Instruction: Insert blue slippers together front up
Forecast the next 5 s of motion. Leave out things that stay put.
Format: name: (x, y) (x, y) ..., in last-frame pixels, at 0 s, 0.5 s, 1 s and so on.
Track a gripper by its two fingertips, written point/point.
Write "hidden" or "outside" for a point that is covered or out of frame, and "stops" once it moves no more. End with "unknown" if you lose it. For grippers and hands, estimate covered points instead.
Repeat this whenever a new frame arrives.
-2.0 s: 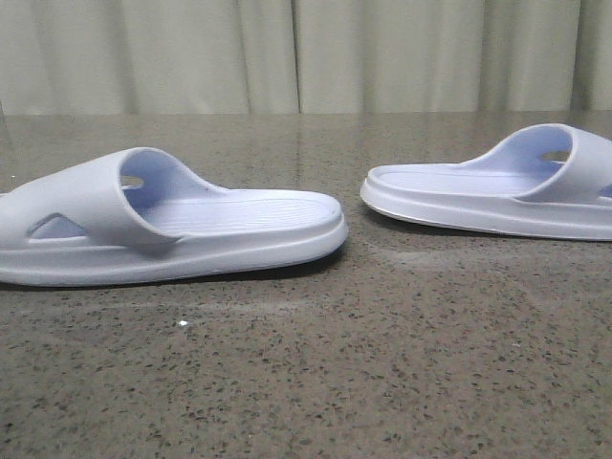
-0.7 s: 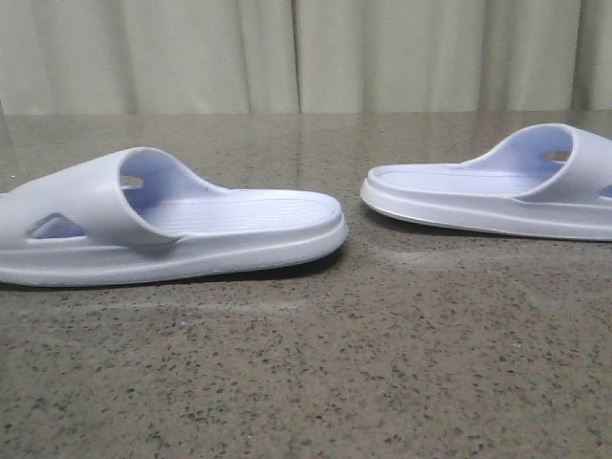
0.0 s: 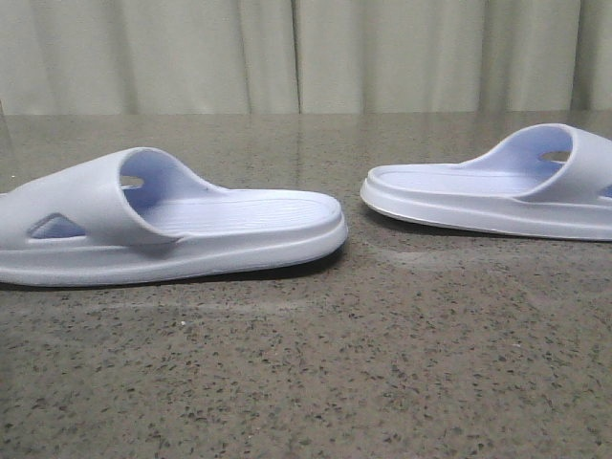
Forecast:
pale blue slipper: (158, 225) (158, 225) (185, 221) (187, 208) (199, 62) (207, 28) (181, 46) (160, 59) stops
left gripper: outside (23, 176)/(0, 253) (40, 201)/(6, 247) (38, 203)/(10, 237) (16, 32)/(0, 69) outside outside outside outside outside outside

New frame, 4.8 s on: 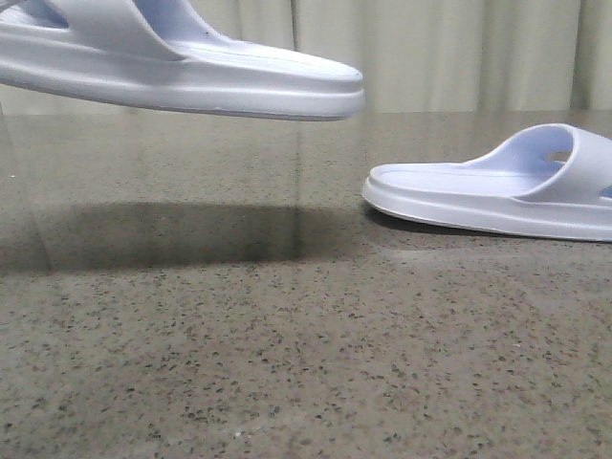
pale blue slipper: (159, 61) (159, 61) (159, 61) (160, 61) (160, 61) (164, 51) (177, 22) (194, 0) (205, 0) (210, 0) (196, 9)
pale blue slipper: (514, 189) (514, 189) (514, 186) (514, 180) (523, 102) (531, 44) hidden hidden hidden hidden hidden

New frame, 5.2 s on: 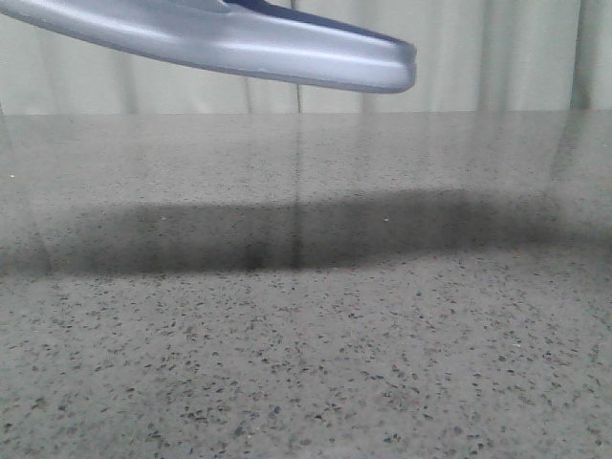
pale blue slipper: (189, 13) (182, 15) (184, 40) (170, 81) (185, 72) (206, 46) hidden (296, 0) (270, 120) (288, 183) (287, 202)
pale blue slipper: hidden hidden (359, 0) (324, 52) (330, 40) (349, 8) hidden hidden (435, 69) (435, 130) (430, 148)
left gripper: outside outside outside outside outside outside outside outside (132, 65)/(105, 100) (157, 152)/(130, 185) (156, 150)/(118, 208)
right gripper: outside outside (512, 0)/(537, 0) (458, 27)/(486, 48) (462, 19)/(491, 34) (488, 0)/(516, 0) outside outside outside outside outside

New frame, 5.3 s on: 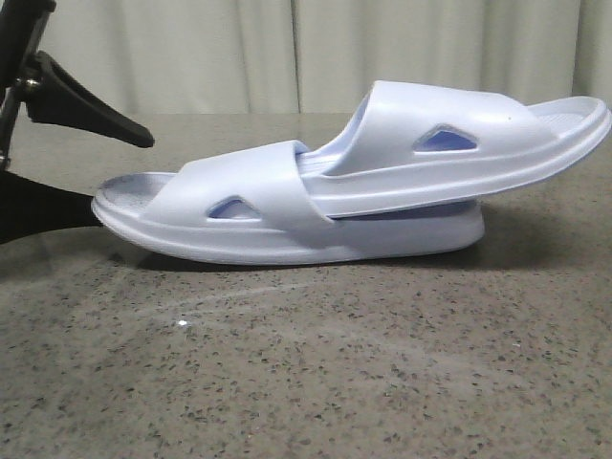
left gripper: (153, 142)/(109, 218) (24, 61)/(0, 153) outside outside outside outside outside outside outside outside outside

